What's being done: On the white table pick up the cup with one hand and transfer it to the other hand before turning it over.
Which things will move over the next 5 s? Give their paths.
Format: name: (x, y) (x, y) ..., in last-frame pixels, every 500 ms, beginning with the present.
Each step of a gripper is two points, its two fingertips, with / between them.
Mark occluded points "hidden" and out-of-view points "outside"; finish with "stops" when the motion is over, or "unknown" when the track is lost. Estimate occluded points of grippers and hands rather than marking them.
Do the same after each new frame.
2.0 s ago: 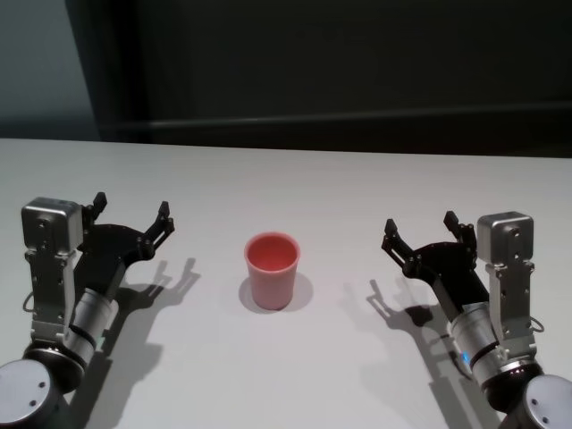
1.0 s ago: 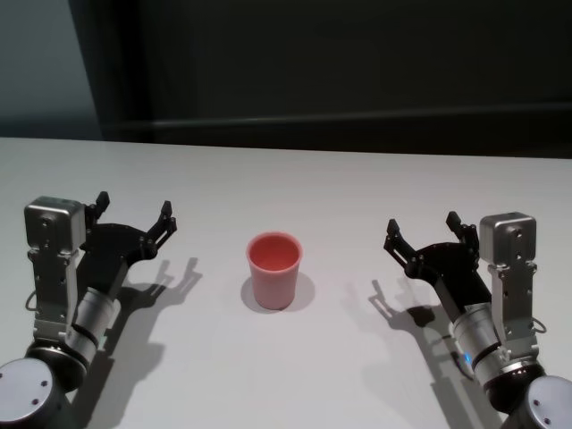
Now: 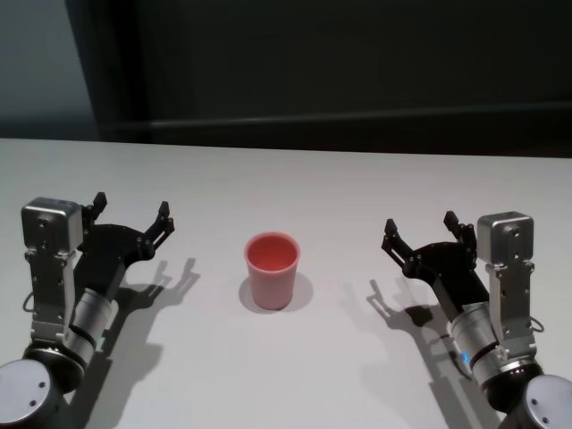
robot's left gripper: (105, 196)/(163, 205) (105, 196)/(163, 205) (105, 196)/(163, 205) (116, 187)/(173, 203) (156, 162)/(206, 201) (200, 152)/(230, 213) (223, 164)/(233, 232) (240, 191)/(233, 256) (254, 216)/(234, 276) (262, 230)/(236, 287) (273, 237)/(243, 291)

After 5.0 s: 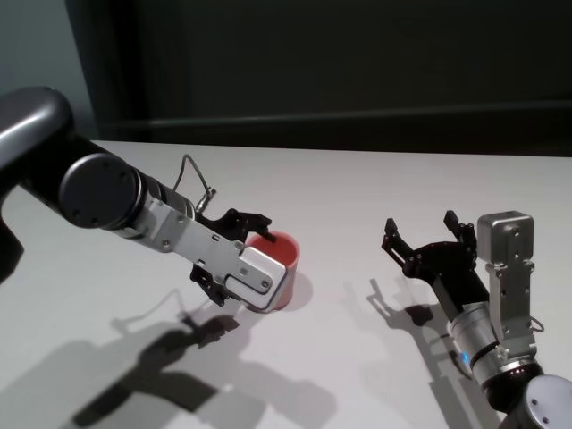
robot's left gripper: (273, 237)/(243, 291) (278, 244)/(246, 296) (275, 253)/(242, 303) (277, 256)/(242, 304) (281, 255)/(244, 301) (283, 256)/(244, 301) (282, 250)/(245, 294) (283, 245)/(246, 290) (281, 248)/(247, 290) (276, 256)/(253, 284) (268, 264)/(259, 275)

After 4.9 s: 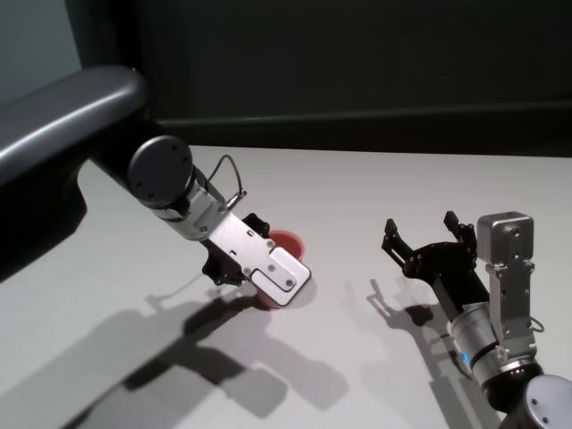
pink plastic cup: (277, 269) (274, 257) (283, 249) (287, 230) (283, 193) (279, 157) (284, 139) (295, 132) (311, 135) (318, 136) (316, 134)
robot's left gripper: (270, 262)/(258, 277) (265, 266)/(261, 271) (268, 264)/(266, 268) (274, 248)/(272, 252) (274, 213)/(273, 217) (276, 179)/(276, 184) (283, 159)/(284, 164) (292, 152)/(294, 156) (306, 153)/(308, 157) (316, 156)/(317, 160) (313, 153)/(315, 157)

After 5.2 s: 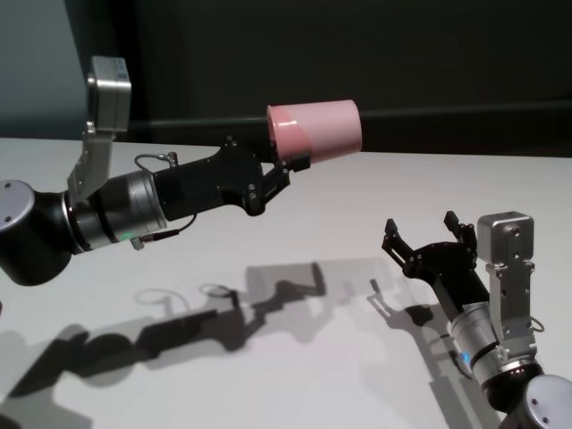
robot's right gripper: (393, 220)/(449, 214) (393, 220)/(449, 214) (393, 220)/(449, 214) (393, 220)/(449, 214) (393, 220)/(449, 214) (397, 220)/(452, 216) (418, 213)/(470, 215) (442, 195)/(486, 208) (454, 177)/(483, 199) (468, 161)/(479, 191) (469, 148)/(463, 183)

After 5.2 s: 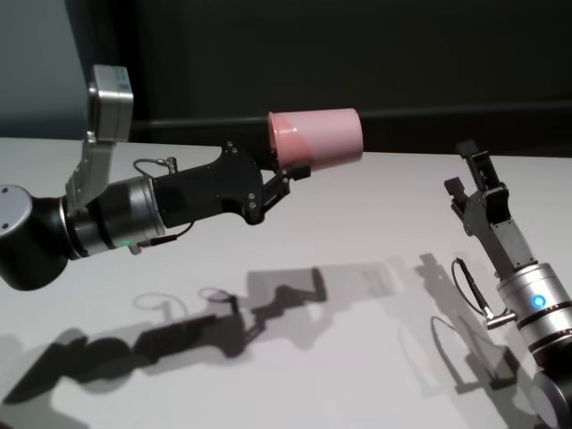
robot's right gripper: (465, 143)/(454, 178) (445, 131)/(428, 167) (419, 122)/(397, 158) (398, 118)/(374, 153) (382, 119)/(358, 154) (370, 118)/(346, 152) (361, 114)/(339, 148) (352, 110)/(331, 144) (344, 109)/(325, 142) stops

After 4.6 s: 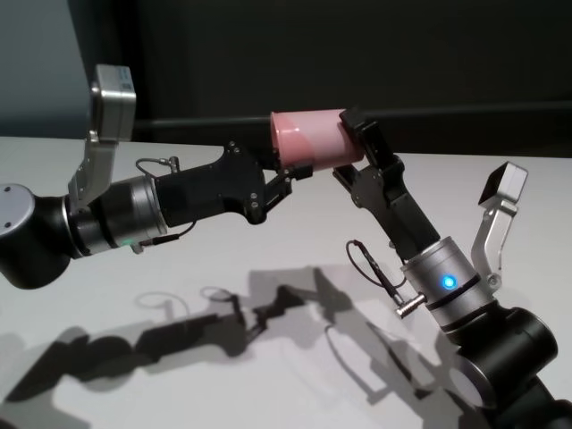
robot's left gripper: (310, 161)/(312, 165) (310, 161)/(312, 165) (310, 161)/(312, 165) (310, 160)/(312, 165) (311, 155)/(317, 169) (309, 146)/(324, 178) (305, 139)/(327, 186) (304, 138)/(328, 190) (296, 143)/(320, 195) (264, 142)/(292, 193) (212, 124)/(249, 168)

